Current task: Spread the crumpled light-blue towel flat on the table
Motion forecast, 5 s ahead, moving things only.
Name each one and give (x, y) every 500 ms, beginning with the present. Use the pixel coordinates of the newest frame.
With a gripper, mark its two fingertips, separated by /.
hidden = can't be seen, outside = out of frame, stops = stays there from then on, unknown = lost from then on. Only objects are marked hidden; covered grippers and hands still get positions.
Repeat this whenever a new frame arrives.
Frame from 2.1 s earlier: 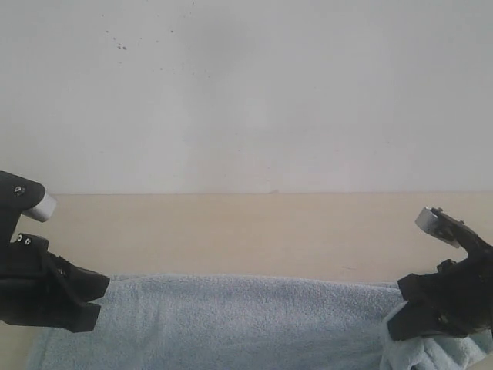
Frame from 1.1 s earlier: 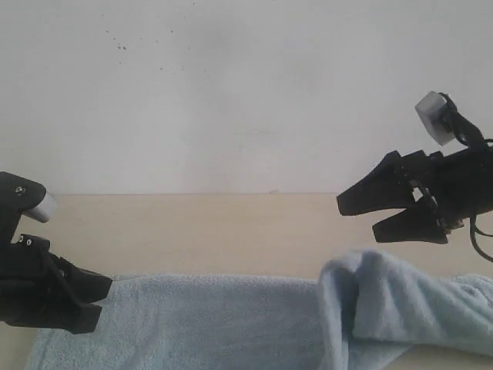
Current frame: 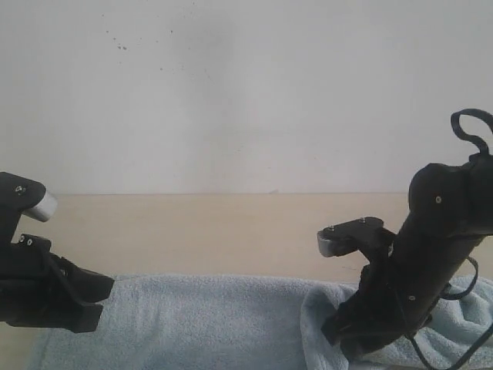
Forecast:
robot's right gripper: (345, 356)/(380, 339) (356, 342)/(392, 326) (349, 354)/(384, 336) (382, 338)/(384, 337) outside (418, 291)/outside outside outside outside outside outside

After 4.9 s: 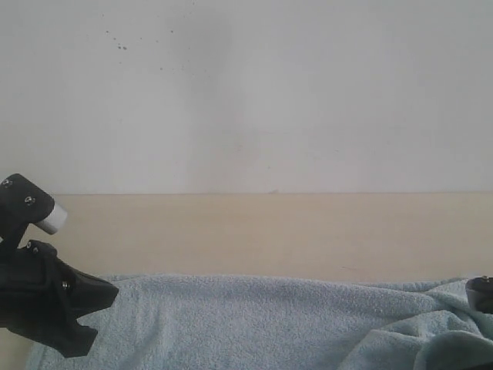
robot's left gripper: (112, 293)/(114, 295) (113, 293)/(115, 295) (109, 290)/(111, 292) (109, 290)/(111, 292) outside outside outside outside outside (33, 283)/(36, 285) (63, 259)/(66, 261)
robot's right gripper: outside outside outside outside outside outside (468, 277)/(468, 277) (457, 266)/(458, 266) (461, 241)/(461, 241) (486, 295)/(487, 296) (490, 292)/(490, 292)

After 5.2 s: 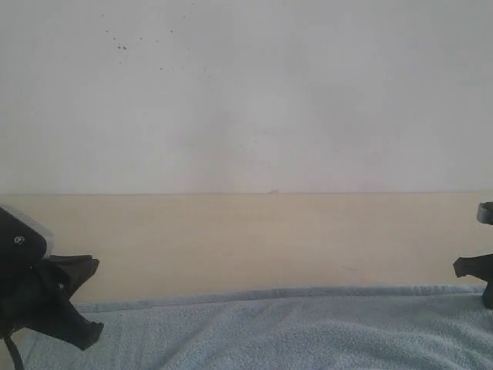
robot's left gripper: (93, 267)/(96, 268) (101, 268)/(104, 270) (51, 185)/(54, 185) outside stops
robot's right gripper: (487, 305)/(487, 305) (488, 293)/(488, 293) outside (439, 172)/(439, 172) outside outside outside outside outside stops

